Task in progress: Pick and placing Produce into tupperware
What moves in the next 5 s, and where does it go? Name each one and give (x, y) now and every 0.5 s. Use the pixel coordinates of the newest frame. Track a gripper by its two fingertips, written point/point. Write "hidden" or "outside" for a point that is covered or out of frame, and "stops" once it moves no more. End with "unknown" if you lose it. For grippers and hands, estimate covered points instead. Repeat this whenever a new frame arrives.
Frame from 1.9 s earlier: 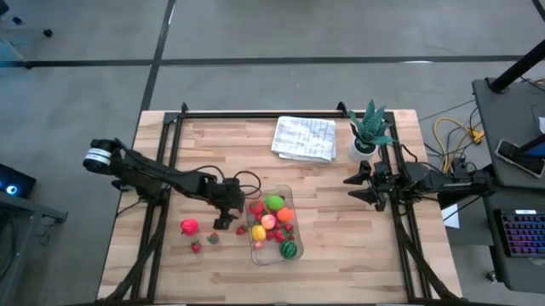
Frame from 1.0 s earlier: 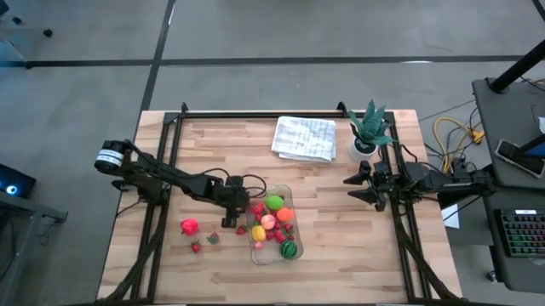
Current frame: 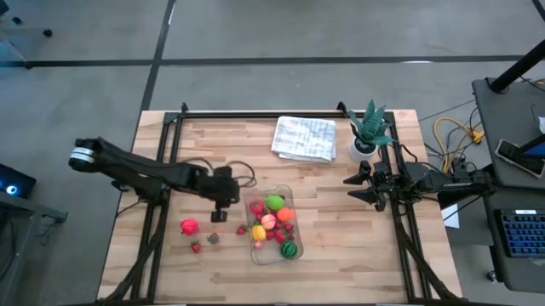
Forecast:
robot's left gripper: (236, 198)/(236, 202) (264, 216)/(263, 220) (244, 210)/(245, 222) (234, 221)/(237, 234) (238, 224)/(242, 236) (241, 226)/(244, 238) (242, 226)/(245, 234) (238, 222)/(240, 231) (232, 214)/(233, 224) (237, 226)/(238, 235) (239, 225)/(240, 234)

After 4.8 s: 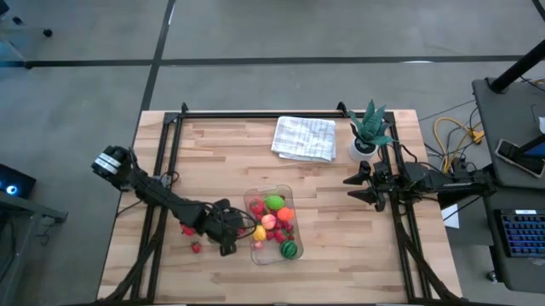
red strawberry: (241, 229) hidden hidden hidden hidden hidden hidden (268, 254) stops
robot's left gripper: (239, 225)/(240, 234) (239, 222)/(240, 231) (236, 215)/(239, 229) (241, 217)/(241, 231) (242, 219)/(241, 228) (240, 207)/(239, 215) (270, 224)/(268, 235) (214, 194)/(222, 205) (182, 207)/(191, 217) (181, 215)/(188, 226) (186, 217)/(191, 228)

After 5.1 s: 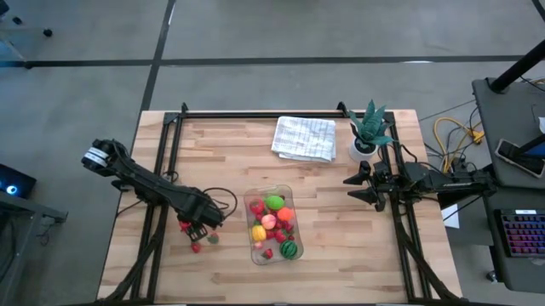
red pomegranate: (187, 224) (187, 224) (187, 224) (187, 224) (187, 224) (187, 224) (188, 223) (197, 220) (212, 216) (227, 212) (251, 215)
robot's left gripper: (185, 214)/(190, 226) (186, 213)/(191, 225) (186, 215)/(192, 227) (219, 204)/(224, 217) (215, 194)/(224, 213) (179, 214)/(190, 229) (177, 215)/(188, 229) (182, 218)/(192, 230) (185, 214)/(195, 227) (202, 217)/(210, 228) (262, 206)/(264, 221)

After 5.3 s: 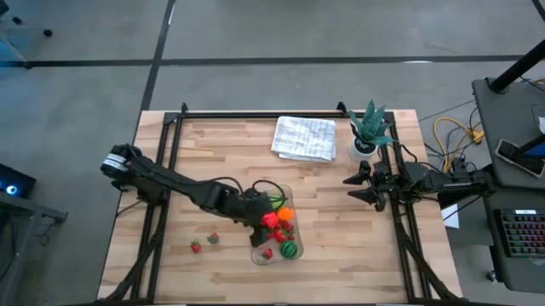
red pomegranate: (269, 220) (270, 231) (271, 242) (271, 247) stops
strawberry with large green leaves: (213, 238) hidden hidden hidden hidden hidden hidden hidden hidden (281, 240) (281, 240)
robot's left gripper: (269, 215)/(273, 230) (260, 211)/(267, 231) (202, 214)/(214, 228) (208, 227)/(215, 243) (210, 230)/(218, 246) (213, 232)/(218, 244) (217, 232)/(220, 239) (232, 221)/(233, 229) (273, 218)/(274, 227) (212, 209)/(223, 222) (194, 234)/(204, 248)

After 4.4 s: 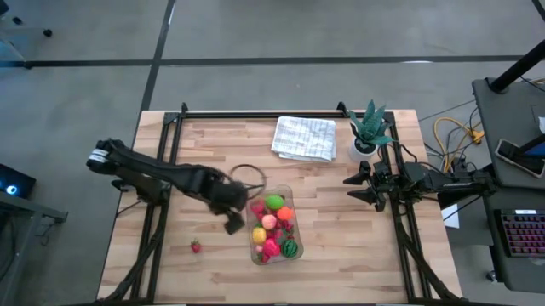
red strawberry: (196, 247) (196, 247) (196, 247) hidden hidden hidden hidden (259, 208) (258, 213) (256, 217) (255, 220)
robot's left gripper: (237, 209)/(244, 224) (195, 231)/(206, 244) (193, 239)/(202, 254) (190, 239)/(198, 253) (196, 245)/(201, 254) (196, 246)/(199, 252) (234, 218)/(236, 225) (265, 205)/(269, 216) (249, 193)/(255, 207) (232, 181)/(231, 196) (200, 166)/(196, 181)

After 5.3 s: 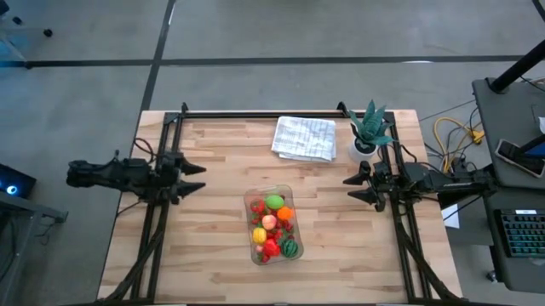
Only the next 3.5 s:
robot's left gripper: (207, 170)/(207, 184) (215, 178)/(216, 191) stops

